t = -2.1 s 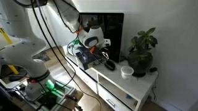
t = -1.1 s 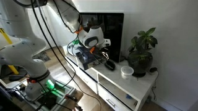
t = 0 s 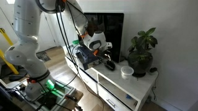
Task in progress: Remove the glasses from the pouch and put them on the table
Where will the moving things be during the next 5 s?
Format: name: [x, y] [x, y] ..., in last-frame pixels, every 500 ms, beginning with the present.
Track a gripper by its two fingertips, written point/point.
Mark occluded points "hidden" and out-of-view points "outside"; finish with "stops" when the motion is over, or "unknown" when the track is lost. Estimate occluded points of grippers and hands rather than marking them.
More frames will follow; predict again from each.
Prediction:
gripper: [110, 61]/[104, 58] [111, 63]/[105, 61] [112, 65]/[107, 64] [111, 66]/[110, 65] [112, 68]/[109, 67] [112, 68]/[108, 67] [110, 68]/[108, 67] [110, 67]/[109, 67] [110, 66]/[110, 65] [110, 64]/[110, 64] [109, 62]/[109, 62]

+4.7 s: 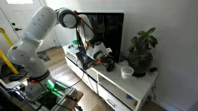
gripper: [110, 63]/[109, 63] [109, 62]/[109, 62] [110, 64]/[105, 64] [110, 64]/[108, 64] [110, 64]/[110, 64] [111, 65]/[110, 65] [112, 65]/[110, 65] stops

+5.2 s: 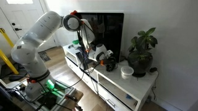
gripper: [113, 66]/[110, 66] [113, 66]/[110, 66] [113, 65]/[110, 65] [113, 65]/[110, 65] [113, 65]/[109, 65] [112, 66]/[109, 66] [112, 67]/[109, 66] [112, 67]/[109, 66] [112, 66]/[110, 66] [113, 63]/[111, 63] [111, 62]/[109, 62]

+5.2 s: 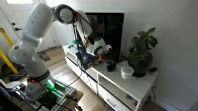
dark sunglasses: [109, 64] [108, 63] [107, 63] [107, 66] [110, 71] [112, 73] [114, 75] [116, 75] stops
gripper: [110, 61]/[108, 61] [111, 60]/[109, 60] [110, 60]/[108, 60] [109, 66]/[106, 66] [112, 71]/[110, 70] [115, 73]/[113, 72] [116, 74]/[114, 73] [118, 73]/[114, 71] [120, 68]/[114, 66] [118, 62]/[111, 60] [112, 58]/[106, 55]

